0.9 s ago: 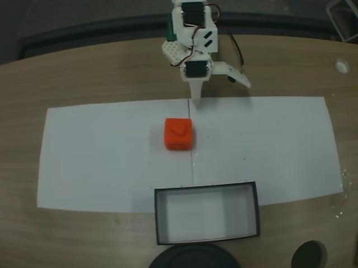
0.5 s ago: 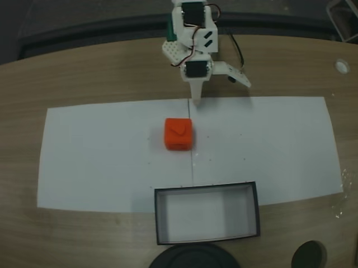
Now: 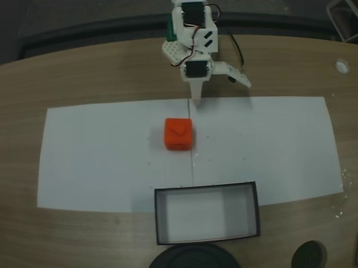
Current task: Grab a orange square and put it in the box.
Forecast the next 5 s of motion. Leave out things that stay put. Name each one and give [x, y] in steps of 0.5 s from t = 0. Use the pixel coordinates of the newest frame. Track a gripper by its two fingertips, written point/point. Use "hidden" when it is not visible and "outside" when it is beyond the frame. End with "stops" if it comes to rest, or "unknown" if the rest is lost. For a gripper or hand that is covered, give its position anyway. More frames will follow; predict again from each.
orange cube: [178, 134] [178, 134] [178, 134] [178, 134] [185, 136] [195, 140] [202, 165] [210, 190] [226, 202] [232, 202] [232, 202]
gripper: [199, 115]/[199, 115] [199, 115]/[199, 115] [195, 108]/[192, 108] [182, 121]/[181, 106] [182, 137]/[182, 114] [202, 155]/[199, 145] [255, 173]/[246, 167] [214, 216]/[211, 205] [227, 189]/[222, 176] [243, 32]/[241, 33] [211, 27]/[211, 27]

